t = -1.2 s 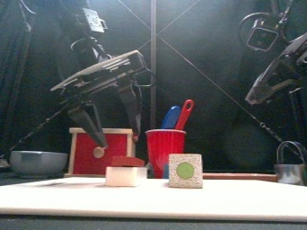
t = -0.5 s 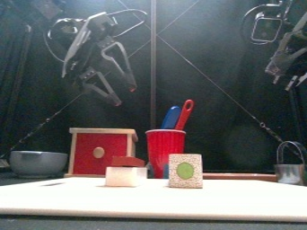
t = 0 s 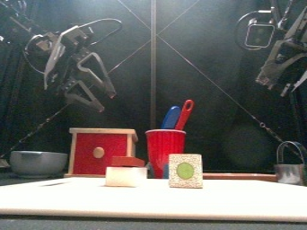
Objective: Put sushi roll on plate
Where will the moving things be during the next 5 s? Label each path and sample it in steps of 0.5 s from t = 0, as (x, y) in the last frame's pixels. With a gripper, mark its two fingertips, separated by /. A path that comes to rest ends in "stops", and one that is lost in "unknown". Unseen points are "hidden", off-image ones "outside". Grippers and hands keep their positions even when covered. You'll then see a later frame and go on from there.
green toy sushi roll: (184, 171) (184, 171) (184, 171) (184, 171) (184, 171) (184, 171) (184, 171) (186, 171) (197, 158) (225, 123) (231, 123)
left gripper: (101, 111)/(113, 97) (98, 112)/(108, 97) (99, 109)/(108, 94) (95, 114)/(104, 99) (92, 118)/(100, 104) (89, 121)/(97, 108) (86, 124)/(94, 111) (84, 126)/(91, 112) stops
right gripper: (259, 81)/(270, 87) (235, 86)/(245, 103) (205, 91)/(211, 129) (195, 95)/(208, 134) (185, 99)/(206, 140) (177, 123)/(205, 152) (165, 158)/(203, 171) (165, 174)/(200, 178) (181, 164)/(206, 164) (215, 129)/(233, 128) (223, 127)/(237, 127)

